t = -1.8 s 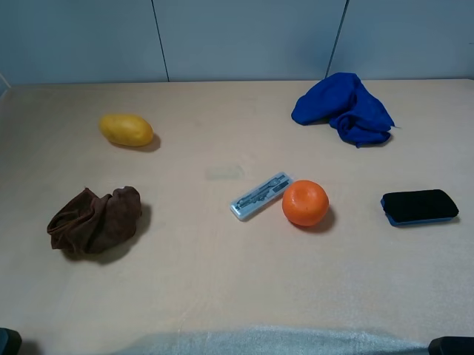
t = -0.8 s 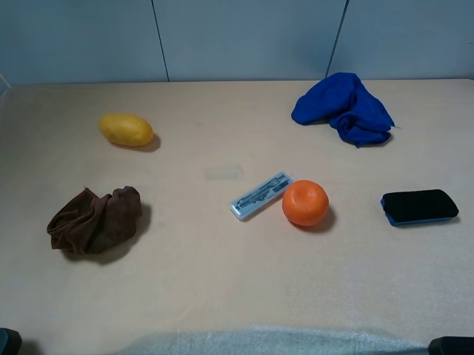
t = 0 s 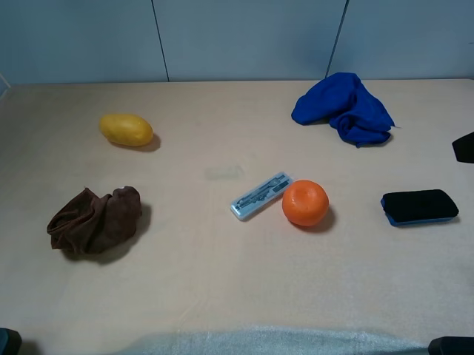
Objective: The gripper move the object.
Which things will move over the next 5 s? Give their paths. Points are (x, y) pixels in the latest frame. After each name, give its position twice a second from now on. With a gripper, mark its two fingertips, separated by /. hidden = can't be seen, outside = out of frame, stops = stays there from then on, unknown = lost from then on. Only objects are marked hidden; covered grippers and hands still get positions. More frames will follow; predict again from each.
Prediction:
orange fruit: (305, 203) (305, 203) (305, 203) (305, 203) (305, 203) (305, 203) (305, 203) (306, 202) (307, 201) (305, 192) (302, 179)
black robot gripper: (455, 152)/(473, 141) (393, 169)/(423, 147) (349, 184)/(376, 158) (319, 196)/(345, 166) (307, 202)/(334, 171) (296, 209)/(323, 176) (293, 218)/(320, 183) (292, 223)/(319, 187) (294, 221)/(318, 190) (292, 212)/(319, 181) (290, 199)/(319, 168)

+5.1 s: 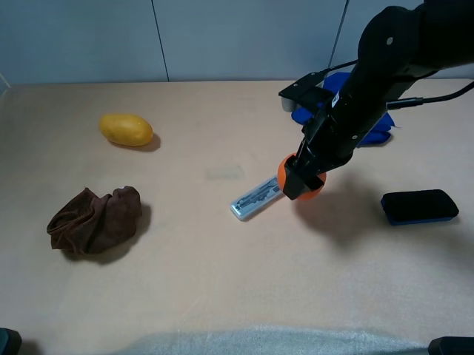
orange fruit: (301, 175) (303, 150) (309, 115) (349, 101) (390, 95) (432, 89) (430, 92) (430, 94) (429, 94) (420, 106) (415, 112)
black robot gripper: (289, 196)/(319, 165) (288, 169)/(324, 141) (290, 132)/(336, 109) (329, 114)/(376, 100) (368, 105)/(416, 100) (408, 96)/(455, 100) (408, 97)/(452, 102) (409, 99)/(451, 103) (408, 98)/(449, 102) (400, 109)/(439, 113) (394, 114)/(436, 118)

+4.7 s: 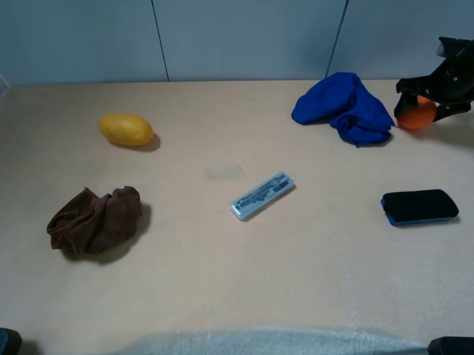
black robot gripper: (396, 115)/(435, 120) (393, 114)/(437, 118) (399, 105)/(445, 109) (409, 94)/(459, 98) (419, 88)/(472, 93) outside outside outside outside outside outside

